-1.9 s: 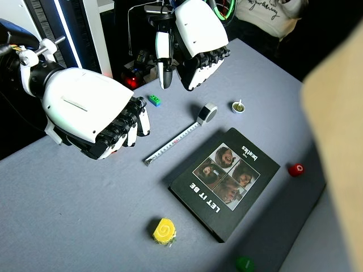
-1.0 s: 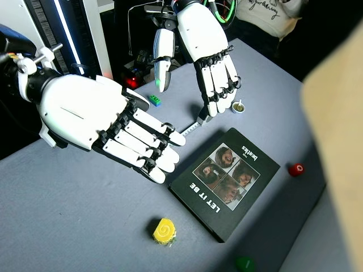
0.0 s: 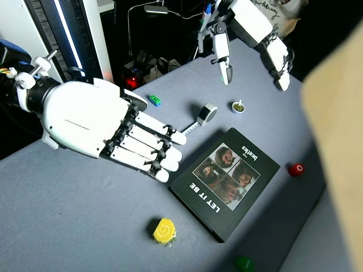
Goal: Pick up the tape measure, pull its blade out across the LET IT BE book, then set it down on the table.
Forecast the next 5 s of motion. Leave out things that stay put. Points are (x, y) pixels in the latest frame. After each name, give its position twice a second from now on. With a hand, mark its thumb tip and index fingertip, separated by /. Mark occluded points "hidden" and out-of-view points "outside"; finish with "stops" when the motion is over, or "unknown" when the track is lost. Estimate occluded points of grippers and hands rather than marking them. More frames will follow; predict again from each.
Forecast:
left robot hand: (145, 107)/(184, 141) (153, 101)/(194, 137) (149, 95)/(189, 135) (152, 97)/(188, 138) (155, 103)/(193, 143) (158, 104)/(198, 143) (162, 103)/(203, 140) (161, 102)/(201, 136) (161, 100)/(200, 132) stops
right robot hand: (227, 83)/(283, 89) (202, 86)/(243, 102) (192, 88)/(223, 106) (191, 92)/(219, 110) (195, 97)/(222, 114) (197, 100)/(222, 117) (196, 102)/(221, 119) (198, 104)/(222, 121) (197, 106)/(220, 124) (200, 106)/(218, 122) (205, 104)/(214, 117)

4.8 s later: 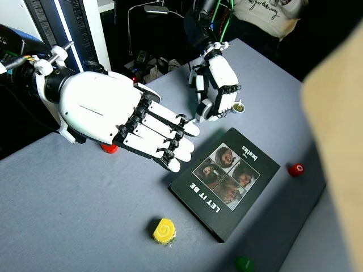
silver tape measure: (186, 128) (195, 129) (204, 132) (216, 138) (235, 142) (247, 144) (250, 145) stops
left robot hand: (159, 101)/(197, 133) (165, 102)/(203, 133) (181, 110)/(214, 137) (210, 128)/(230, 147) (222, 140)/(234, 160) (233, 149)/(243, 168) (239, 154)/(251, 172) (241, 158)/(254, 176) (239, 162)/(252, 181) stops
right robot hand: (202, 104)/(210, 117) (212, 103)/(222, 118) (223, 102)/(234, 119) (236, 104)/(250, 122) (251, 107)/(266, 125) (260, 110)/(277, 125) (263, 111)/(280, 125) stops

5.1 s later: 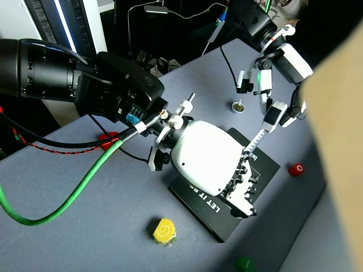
silver tape measure: (252, 144) (252, 144) (252, 144) (252, 144) (253, 144) (249, 144) (243, 147) (239, 151) (237, 155) (235, 157) (233, 160)
left robot hand: (238, 164)/(250, 182) (240, 164)/(252, 181) (240, 164)/(252, 181) (239, 165)/(246, 175) (238, 165)/(242, 172) (229, 164)/(233, 172) (219, 171)/(224, 179) (209, 180)/(217, 191) (205, 187)/(213, 199) (201, 192)/(210, 204) (197, 199)/(206, 212)

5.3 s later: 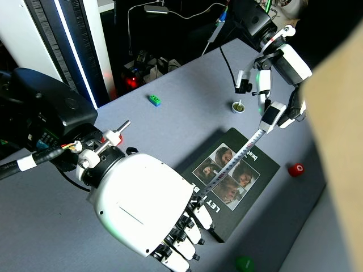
silver tape measure: (232, 162) (229, 167) (226, 171) (225, 173) (227, 172) (232, 172) (235, 171) (237, 170) (239, 168) (241, 165) (237, 161)
left robot hand: (193, 204)/(203, 217) (186, 214)/(196, 226) (178, 224)/(189, 237) (174, 229)/(184, 243) (176, 220)/(195, 252) (177, 183)/(211, 239) (171, 126)/(212, 175) (167, 89)/(212, 135) (167, 87)/(212, 134) (166, 90)/(212, 133) (165, 93)/(213, 131)

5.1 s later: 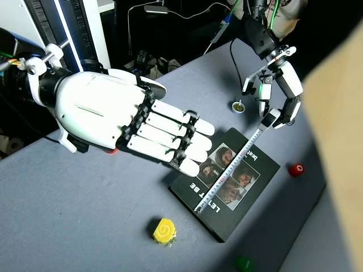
silver tape measure: (237, 160) (237, 160) (230, 162) (233, 155) (201, 135) (196, 139) (196, 141) (194, 140) (188, 139) (188, 143) (196, 149)
miniature cup with spoon: (238, 108) (238, 108) (238, 108) (238, 108) (238, 108) (238, 108) hidden hidden hidden (241, 110) (247, 115)
right robot hand: (263, 115)/(275, 127) (263, 115)/(275, 127) (262, 115)/(274, 128) (266, 100)/(280, 112) (240, 88)/(252, 103) (230, 95)/(241, 108) (228, 99)/(238, 112) (224, 100)/(235, 112) (220, 100)/(230, 112) (218, 102)/(229, 114) (219, 104)/(236, 118)

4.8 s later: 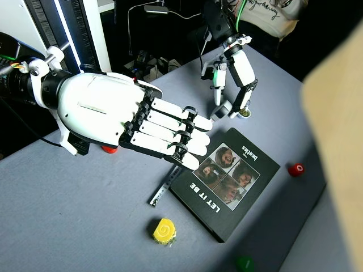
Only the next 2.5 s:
silver tape measure: (192, 151) (201, 146) stops
miniature cup with spoon: (244, 113) (252, 117) (249, 116) stops
left robot hand: (161, 95)/(211, 126) (161, 95)/(210, 127) (161, 95)/(208, 128) (160, 104)/(190, 137) (159, 125)/(164, 133) (161, 125)/(167, 133)
right robot hand: (218, 104)/(231, 117) (220, 105)/(244, 119) (249, 101)/(276, 117) (267, 100)/(292, 113) (238, 99)/(257, 97) (189, 104)/(208, 106)

